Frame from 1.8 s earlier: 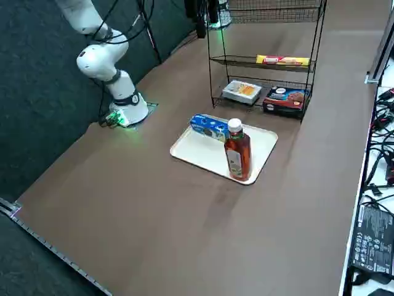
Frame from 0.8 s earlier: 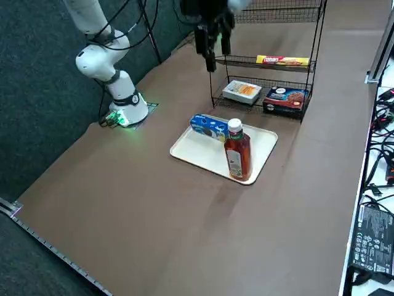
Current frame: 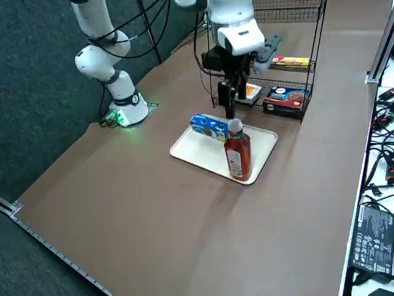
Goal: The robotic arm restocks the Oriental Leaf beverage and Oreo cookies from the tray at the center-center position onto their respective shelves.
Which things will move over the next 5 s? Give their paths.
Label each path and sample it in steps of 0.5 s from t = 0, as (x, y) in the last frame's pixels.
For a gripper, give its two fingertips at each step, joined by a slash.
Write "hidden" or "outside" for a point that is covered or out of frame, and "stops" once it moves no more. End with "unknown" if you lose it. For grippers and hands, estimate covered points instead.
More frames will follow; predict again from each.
amber tea bottle with white cap: (238, 152) (238, 152) (238, 152) (238, 152) (237, 152) (236, 151) (236, 136) (236, 106) (236, 81) (231, 67) (227, 52)
gripper: (230, 116)/(242, 98) (231, 133)/(242, 114) (231, 138)/(243, 119) (231, 143)/(243, 125) (231, 143)/(241, 127) (231, 141)/(238, 129) (229, 138)/(236, 126) (229, 100)/(237, 88) (230, 74)/(238, 60) (224, 69)/(232, 54) (213, 49)/(222, 32)

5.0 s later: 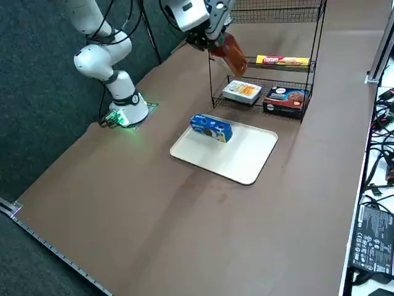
amber tea bottle with white cap: (227, 52) (223, 45) (224, 43) (224, 42) (227, 42) (232, 42) (237, 44) (238, 46) (240, 49) (241, 50) (242, 51)
gripper: (213, 49)/(222, 32) (209, 43)/(216, 26) (211, 45)/(216, 28) (214, 43)/(219, 27) (217, 45)/(221, 29) (223, 44)/(227, 28) (228, 47)/(232, 31) (231, 46)/(235, 30) (232, 49)/(237, 34) (234, 50)/(239, 30) (234, 50)/(241, 26)

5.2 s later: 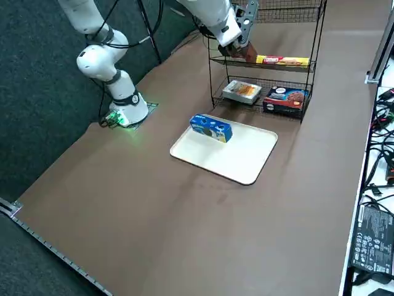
blue Oreo cookie box: (211, 128) (211, 128) (211, 128) (211, 128) (211, 128) (211, 128) (211, 128) (211, 128) (211, 128) (211, 128) (210, 118)
gripper: (234, 52)/(240, 28) (225, 56)/(232, 31) (206, 80)/(217, 58) (202, 105)/(214, 86) (201, 114)/(213, 98) (206, 121)/(219, 107) (207, 128)/(219, 114) (206, 130)/(218, 116) (205, 132)/(217, 118) (206, 134)/(217, 121) (209, 133)/(216, 124)

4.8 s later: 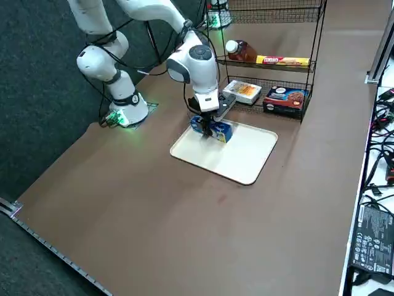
blue Oreo cookie box: (211, 128) (207, 98) (202, 67) (198, 37) hidden hidden hidden (247, 0) (248, 2) (248, 6) (249, 9)
gripper: (208, 134)/(216, 124) (208, 125)/(216, 116) (195, 95)/(204, 85) (193, 46)/(204, 36) (215, 5)/outside outside outside outside (243, 4)/outside (243, 4)/outside outside

